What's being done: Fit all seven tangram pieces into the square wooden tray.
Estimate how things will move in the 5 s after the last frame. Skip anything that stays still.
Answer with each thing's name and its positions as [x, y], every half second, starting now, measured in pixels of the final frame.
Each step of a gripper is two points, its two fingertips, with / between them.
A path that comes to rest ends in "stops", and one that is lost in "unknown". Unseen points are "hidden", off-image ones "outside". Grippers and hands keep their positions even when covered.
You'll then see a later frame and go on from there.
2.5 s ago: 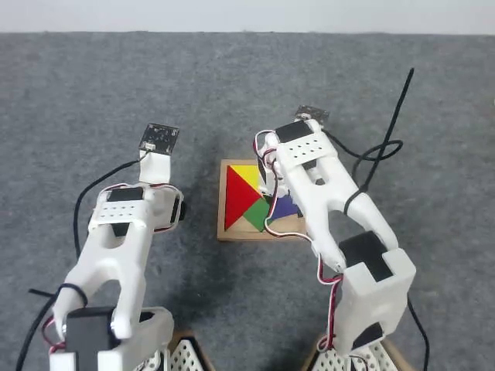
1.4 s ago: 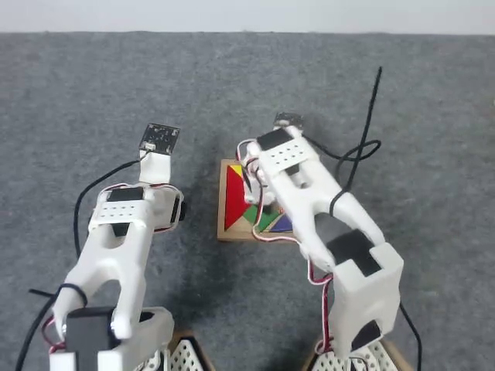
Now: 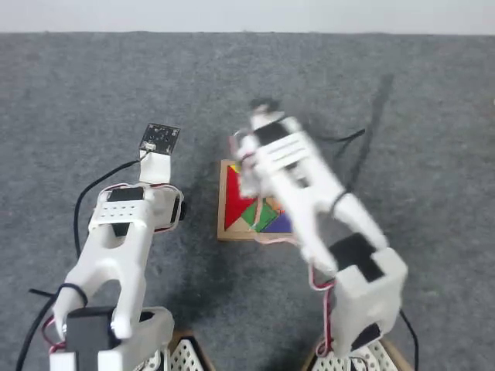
small blue triangle piece: hidden hidden [315, 164] [323, 169] [332, 175] [342, 181] [343, 182] hidden [329, 177] [328, 179] [327, 181]
right gripper: [256, 193]/[268, 189] [276, 176]/[292, 173] [297, 159]/[316, 156] [310, 166]/[327, 159] [321, 180]/[336, 167] [332, 194]/[345, 175] [335, 193]/[346, 175] [333, 195]/[343, 175] [315, 173]/[333, 165] [313, 179]/[333, 170] [312, 184]/[332, 175]

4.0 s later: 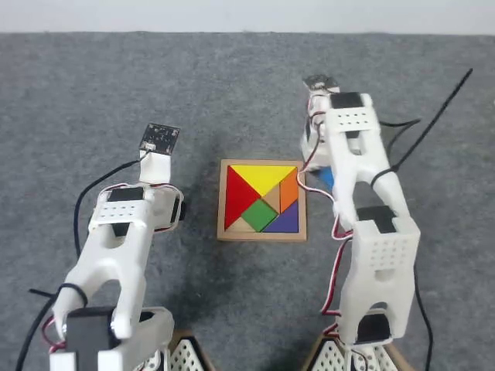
small blue triangle piece: [329, 177] [328, 179] [327, 181] [326, 183] [327, 185] [329, 192] [330, 202] hidden hidden [242, 212] [237, 215]
right gripper: [315, 173]/[333, 165] [313, 179]/[333, 170] [312, 184]/[332, 175] [311, 189]/[332, 179] [313, 192]/[332, 181] [315, 199]/[334, 188] [291, 218]/[307, 206] [251, 235]/[265, 222] [236, 225]/[253, 219] [230, 207]/[252, 209] [237, 205]/[254, 204]

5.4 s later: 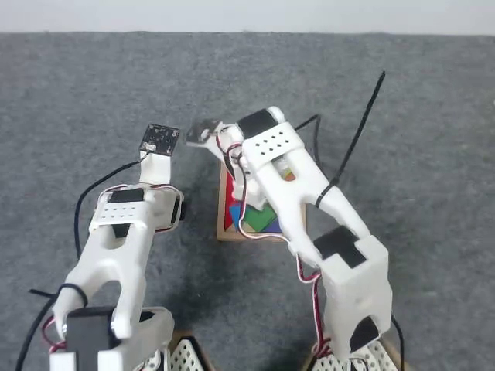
small blue triangle piece: [237, 215] [237, 217] [238, 219] [235, 222] [234, 225] [239, 225] stops
left gripper: [160, 213]/[176, 213] [160, 213]/[176, 213] [160, 213]/[176, 213] [160, 213]/[176, 213] [154, 211]/[171, 210] [140, 207]/[156, 205] [115, 201]/[131, 197] [108, 200]/[124, 196] [118, 195]/[136, 191] [135, 201]/[151, 198] [144, 205]/[159, 202]
right gripper: [248, 211]/[258, 199] [248, 214]/[258, 203] [248, 217]/[258, 206] [244, 222]/[254, 212] [236, 226]/[246, 217] [227, 228]/[237, 219] [226, 231]/[236, 223] [233, 229]/[243, 221] [250, 225]/[261, 216] [298, 224]/[312, 218] [343, 230]/[358, 227]

